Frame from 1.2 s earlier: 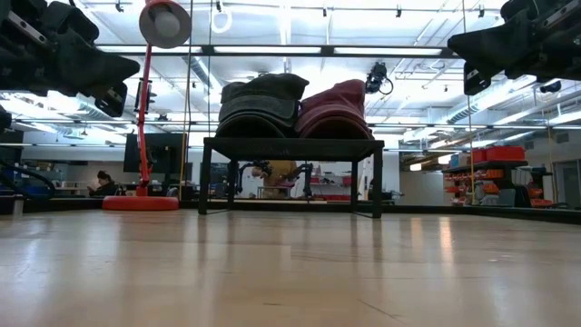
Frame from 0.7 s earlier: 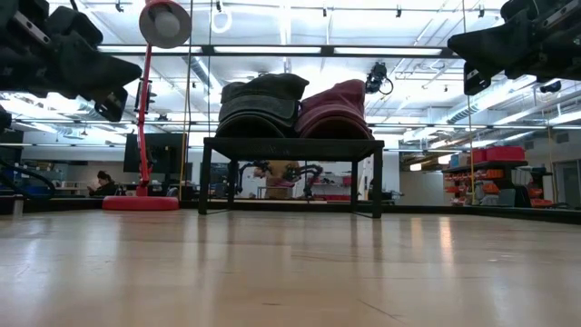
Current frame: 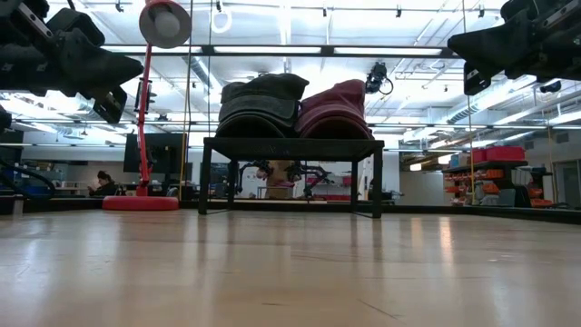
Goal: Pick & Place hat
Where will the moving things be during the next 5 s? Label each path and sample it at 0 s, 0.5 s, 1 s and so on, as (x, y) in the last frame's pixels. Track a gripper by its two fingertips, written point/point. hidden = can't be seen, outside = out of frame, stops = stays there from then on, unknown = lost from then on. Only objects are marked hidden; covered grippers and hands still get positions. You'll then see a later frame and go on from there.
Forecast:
robot's right gripper: (451, 41)/(449, 43) (461, 23)/(459, 26) (469, 32)/(466, 33) (474, 23)/(472, 25) (470, 45)/(468, 46) (467, 75)/(465, 76) stops

